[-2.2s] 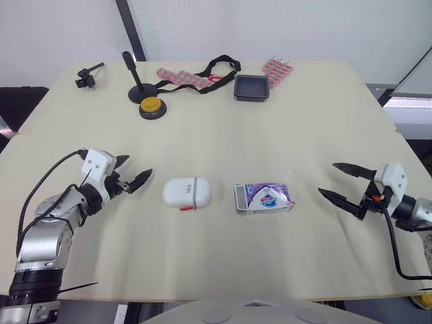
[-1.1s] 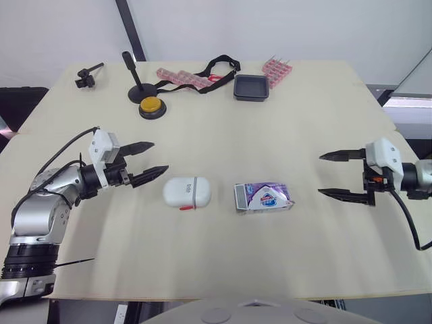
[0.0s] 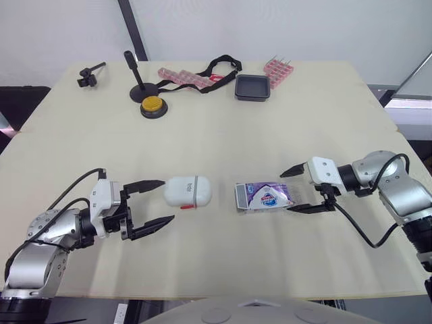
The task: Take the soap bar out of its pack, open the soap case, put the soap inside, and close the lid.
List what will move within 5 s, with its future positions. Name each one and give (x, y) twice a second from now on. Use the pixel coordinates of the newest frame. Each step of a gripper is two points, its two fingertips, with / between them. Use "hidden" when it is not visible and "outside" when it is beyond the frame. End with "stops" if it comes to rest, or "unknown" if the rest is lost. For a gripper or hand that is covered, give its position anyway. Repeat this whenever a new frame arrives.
purple and white soap carton: (264, 198) (264, 198) (263, 198) (262, 198) (267, 194) (275, 187) (285, 184) (308, 180) (345, 126) (349, 143) (342, 146)
left gripper: (165, 182)/(175, 216) (165, 182)/(175, 215) (166, 182)/(176, 216) (168, 183)/(178, 216) (169, 183)/(179, 217) (169, 184)/(180, 217) (170, 182)/(180, 215) (173, 181)/(182, 214) (173, 182)/(182, 217) (173, 180)/(183, 213) (173, 180)/(184, 213)
right gripper: (279, 176)/(286, 209) (276, 178)/(283, 210) (278, 180)/(283, 207) (281, 183)/(284, 204) (287, 179)/(289, 198) (295, 171)/(297, 188) (306, 167)/(308, 186) (329, 159)/(331, 178) (378, 123)/(362, 136) (368, 148)/(354, 153) (359, 159)/(343, 164)

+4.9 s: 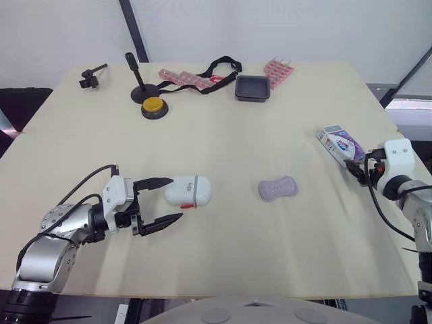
white soap case body: (182, 192) (182, 192) (182, 192) (182, 192) (183, 193) (185, 193) (185, 192) (185, 192) (185, 192) (187, 188) (195, 185)
white soap case lid: (204, 192) (204, 192) (204, 192) (204, 192) (205, 191) (207, 190) (207, 189) (207, 189) (207, 189) (210, 186) (219, 183)
left gripper: (173, 180)/(184, 213) (174, 179)/(183, 211) (175, 173)/(182, 205) (176, 171)/(181, 202) (180, 176)/(182, 208) (184, 178)/(185, 209) (186, 178)/(187, 208) (186, 179)/(187, 209) (187, 179)/(189, 209) (190, 175)/(192, 205) (199, 170)/(200, 201)
right gripper: (360, 158)/(344, 161) (352, 154)/(334, 169) (331, 165)/(319, 194) (310, 192)/(308, 229) (311, 193)/(308, 229) (312, 193)/(309, 229) (313, 192)/(309, 227) (313, 190)/(308, 224) (312, 187)/(306, 221) (309, 186)/(305, 219) (300, 184)/(296, 212)

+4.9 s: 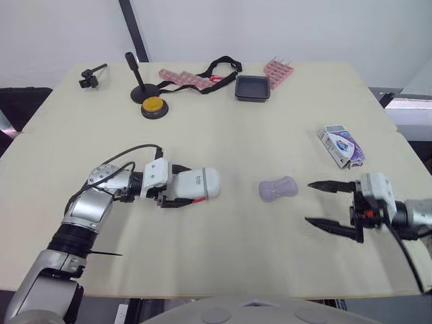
white soap case body: (190, 185) (216, 185) (226, 183) (224, 184) (223, 185) (225, 186) (225, 186) (225, 186) (225, 186) (219, 184) (211, 184)
white soap case lid: (213, 182) (241, 184) (252, 182) (250, 183) (255, 184) (282, 185) (305, 186) (325, 188) (341, 189) (340, 188) (337, 185)
gray ribbed soap tray: hidden hidden hidden hidden hidden (233, 186) (233, 186) (232, 186) (232, 186) (224, 184) (217, 184)
left gripper: (193, 171)/(194, 200) (222, 168)/(222, 201) (232, 166)/(232, 199) (230, 166)/(230, 200) (228, 168)/(230, 201) (230, 169)/(231, 203) (231, 169)/(231, 203) (230, 169)/(231, 203) (229, 169)/(231, 202) (221, 168)/(223, 200) (213, 169)/(213, 199)
right gripper: (307, 185)/(304, 217) (269, 180)/(262, 190) (254, 182)/(242, 189) (251, 183)/(243, 185) (255, 183)/(249, 183) (283, 184)/(278, 185) (307, 184)/(301, 189) (328, 182)/(321, 195) (346, 180)/(338, 200) (323, 182)/(315, 215) (313, 213)/(308, 252)

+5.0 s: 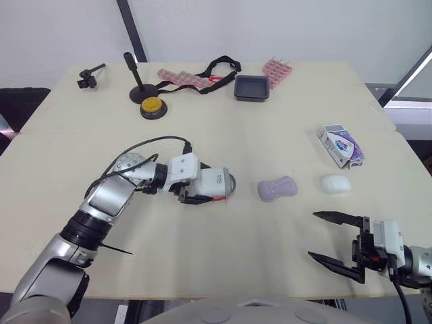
white soap case body: (211, 184) (223, 183) (225, 184) (216, 186) (199, 184) (198, 186) (197, 182) (193, 180) stops
gray ribbed soap tray: (217, 184) (232, 184) (241, 188) (238, 190) stops
left gripper: (213, 169)/(213, 199) (223, 169)/(223, 198) (224, 170)/(223, 198) (215, 172)/(214, 200) (200, 169)/(197, 198) (199, 171)/(195, 200) (199, 166)/(196, 196) (199, 158)/(195, 190) (198, 178)/(199, 214) (183, 200)/(190, 236) (188, 206)/(195, 245)
right gripper: (313, 213)/(308, 252) (311, 212)/(306, 250) (314, 211)/(308, 247) (315, 211)/(308, 246) (314, 211)/(307, 246) (315, 211)/(309, 245) (317, 212)/(310, 247) (317, 210)/(310, 245) (308, 185)/(304, 220) (278, 172)/(283, 205) (268, 173)/(276, 203)

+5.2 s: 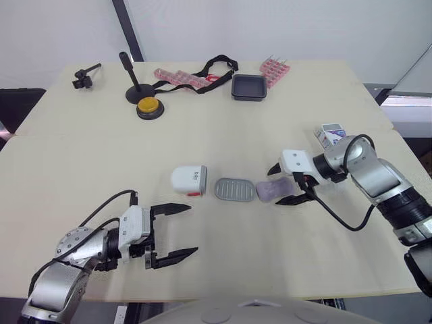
purple soap bar: (279, 189) (276, 189) (275, 188) (262, 187) (248, 186) (237, 185) stops
left gripper: (192, 207)/(198, 248) (192, 208)/(200, 247) (192, 205)/(200, 244) (190, 201)/(199, 238) (188, 197)/(199, 232) (185, 191)/(197, 224) (180, 177)/(190, 209) (175, 162)/(184, 193) (184, 161)/(187, 191) (196, 163)/(192, 192) (197, 165)/(193, 194)
right gripper: (267, 175)/(275, 203) (267, 180)/(274, 200) (268, 180)/(272, 198) (255, 179)/(258, 196) (243, 178)/(243, 195) (234, 177)/(233, 196) (240, 178)/(240, 205) (246, 179)/(248, 214) (250, 185)/(251, 222) (257, 190)/(256, 227) (277, 185)/(265, 216)

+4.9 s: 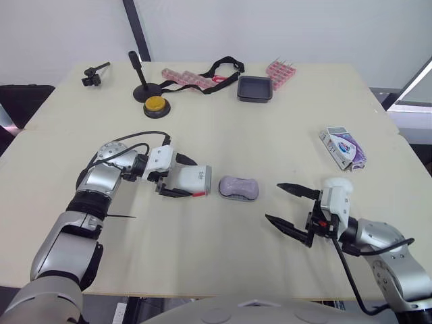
white soap case body: (194, 180) (194, 180) (195, 178) (195, 179) (195, 184) (196, 185) (197, 185) (200, 186) (203, 186) (205, 188) (211, 188)
left gripper: (198, 165)/(194, 194) (196, 165)/(192, 194) (197, 163)/(195, 192) (197, 165)/(195, 193) (197, 169)/(194, 198) (198, 171)/(194, 199) (199, 170)/(195, 199) (202, 171)/(198, 199) (205, 171)/(202, 200) (207, 173)/(205, 202) (213, 173)/(211, 202)
right gripper: (276, 184)/(265, 215) (279, 190)/(268, 220) (277, 191)/(266, 223) (276, 187)/(268, 219) (255, 175)/(251, 205) (239, 172)/(236, 201) (235, 177)/(231, 206) (237, 178)/(234, 205) (241, 179)/(239, 201) (237, 178)/(236, 200) (232, 178)/(231, 200)

